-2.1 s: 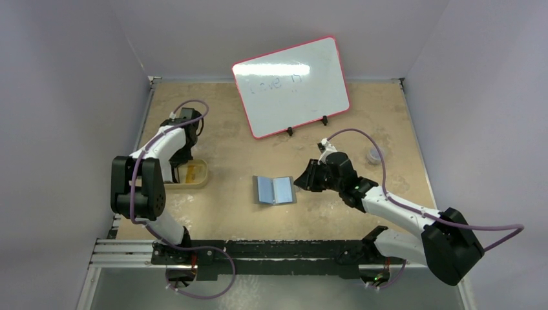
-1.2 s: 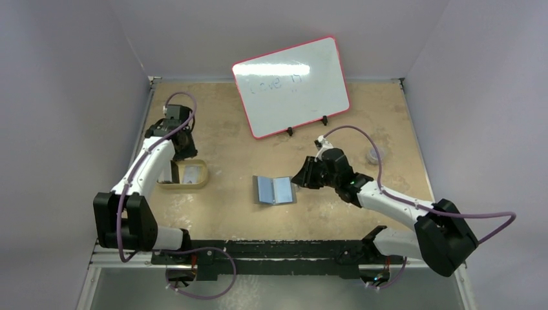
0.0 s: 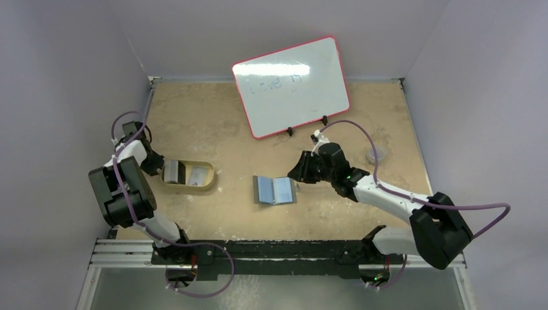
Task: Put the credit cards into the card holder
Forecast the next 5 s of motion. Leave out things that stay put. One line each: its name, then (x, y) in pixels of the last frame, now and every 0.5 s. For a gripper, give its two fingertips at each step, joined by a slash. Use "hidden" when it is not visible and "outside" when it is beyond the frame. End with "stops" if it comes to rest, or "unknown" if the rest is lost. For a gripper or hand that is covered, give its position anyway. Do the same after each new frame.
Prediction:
tan oval tray: (188, 175) (200, 180) (200, 180) (202, 176) (203, 172) (205, 168) (206, 165) stops
black credit card: (181, 173) (195, 178) (201, 180) (203, 176) (204, 172) (206, 168) (207, 164) stops
robot's left gripper: (158, 172)/(160, 169) (179, 166)/(182, 163) (165, 164)/(166, 162) (164, 196)/(164, 195) (185, 196)/(186, 195) (202, 185)/(202, 184) (198, 158)/(200, 155) (193, 152)/(204, 146) (195, 160)/(209, 157) (192, 164)/(208, 162) (196, 160)/(203, 160)

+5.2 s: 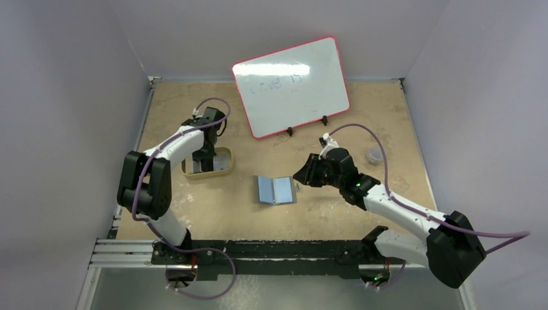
tan oval tray: (207, 163) (207, 163) (207, 163) (207, 163) (207, 163) (207, 163) (207, 165) (208, 165) (210, 165) (221, 164) (222, 164)
black credit card: (208, 162) (208, 162) (208, 162) (208, 162) (208, 162) (207, 163) (204, 164) (204, 164) (206, 164) (219, 163) (222, 163)
robot's left gripper: (197, 160)/(202, 159) (190, 160)/(207, 159) (195, 158)/(213, 156) (194, 158)/(212, 155) (193, 160)/(211, 157) (195, 161)/(214, 157) (190, 159)/(202, 157) (186, 159)/(198, 159) (190, 159)/(198, 159) (211, 152)/(220, 154) (213, 154)/(226, 157)
robot's right gripper: (294, 176)/(298, 176) (294, 176)/(298, 176) (284, 164)/(290, 165) (244, 146)/(254, 147) (231, 155)/(239, 156) (230, 158)/(233, 158) (231, 157)/(232, 157) (231, 156)/(233, 157) (232, 156)/(233, 157) (247, 159)/(248, 159) (247, 159)/(248, 159)

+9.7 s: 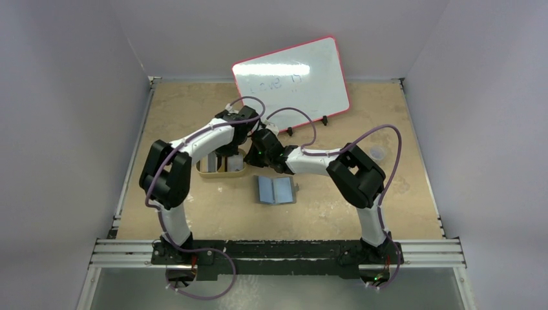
black credit card: (226, 161) (229, 145) (241, 138) (254, 135) (256, 138) (260, 142) (261, 144) stops
black credit card: hidden hidden (241, 138) (254, 135) (257, 137) (261, 141) stops
robot's left gripper: (218, 155)/(219, 155) (222, 140)/(223, 140) (253, 130)/(254, 130) (261, 128)/(262, 127) (263, 131)/(263, 131) (265, 133)/(265, 133) (265, 136)/(266, 136) (265, 132)/(265, 132) (265, 129)/(266, 129) (264, 132)/(265, 130) (262, 138)/(262, 136)
robot's right gripper: (247, 159)/(248, 159) (248, 156)/(253, 156) (258, 151)/(263, 148) (259, 148)/(259, 148) (272, 142)/(273, 142) (273, 133)/(274, 132) (270, 130)/(271, 130) (271, 141)/(273, 139) (269, 141)/(269, 141) (270, 148)/(270, 148) (274, 143)/(274, 143)

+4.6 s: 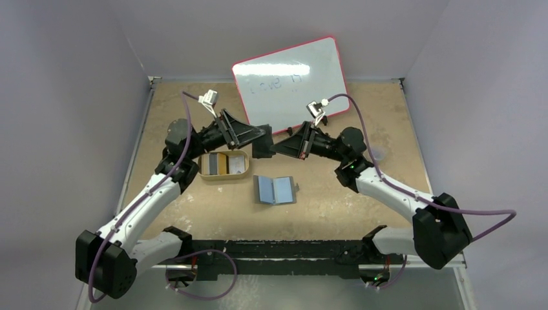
black credit card: (262, 142) (264, 141) (266, 140) (265, 143) (254, 154) (258, 181) (262, 186) (267, 191) stops
black credit card: (263, 140) (265, 139) (268, 137) (276, 137) (281, 147) (289, 169) (292, 176) (294, 183) stops
robot's left gripper: (263, 133)/(264, 131) (262, 138)/(262, 136) (263, 141)/(263, 140) (263, 142)/(263, 142) (250, 154)/(251, 154) (255, 181)/(256, 180) (271, 188)/(271, 188) stops
robot's right gripper: (271, 147)/(271, 147) (275, 143)/(275, 143) (277, 144)/(277, 144) (284, 142)/(284, 142) (289, 150)/(289, 150) (294, 172)/(294, 172) (299, 185)/(299, 185) stops

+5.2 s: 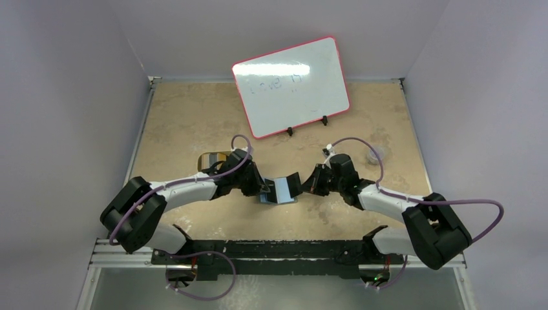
black credit card: (271, 191) (272, 190) (273, 189) (275, 188) (275, 188) (277, 189) (278, 189) (279, 189) (276, 190) (281, 192) (281, 194)
robot's left gripper: (269, 190)/(269, 190) (270, 189)/(271, 189) (270, 189)/(271, 189) (273, 187)/(274, 187) (273, 188)/(274, 188) (275, 191)/(277, 190) (276, 191)/(279, 190) (272, 188)/(277, 186) (269, 187)/(275, 185) (276, 187)/(282, 185) (272, 190)/(279, 189)

